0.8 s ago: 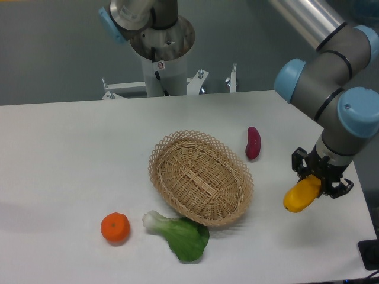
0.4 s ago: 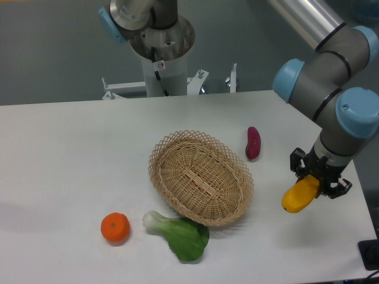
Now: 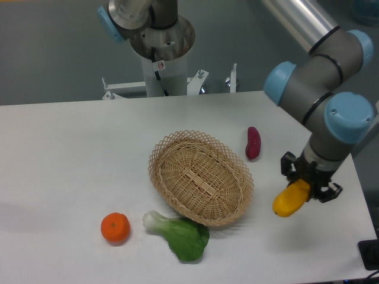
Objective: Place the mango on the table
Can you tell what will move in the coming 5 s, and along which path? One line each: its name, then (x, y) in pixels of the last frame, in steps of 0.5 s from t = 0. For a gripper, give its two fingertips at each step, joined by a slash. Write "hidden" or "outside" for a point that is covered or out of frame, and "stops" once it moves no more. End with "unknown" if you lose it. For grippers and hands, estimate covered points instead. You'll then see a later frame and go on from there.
yellow mango: (296, 195) (231, 198) (168, 197) (125, 190) (109, 183) (108, 182) (111, 183) stops
gripper: (306, 196)/(297, 190) (259, 199)/(251, 192) (173, 197)/(166, 190) (133, 187)/(128, 179) (118, 184)/(113, 173) (116, 192)/(106, 169) (133, 195)/(118, 169) (195, 200)/(171, 177) (257, 201)/(229, 178) (309, 196)/(280, 172) (334, 197)/(304, 173)

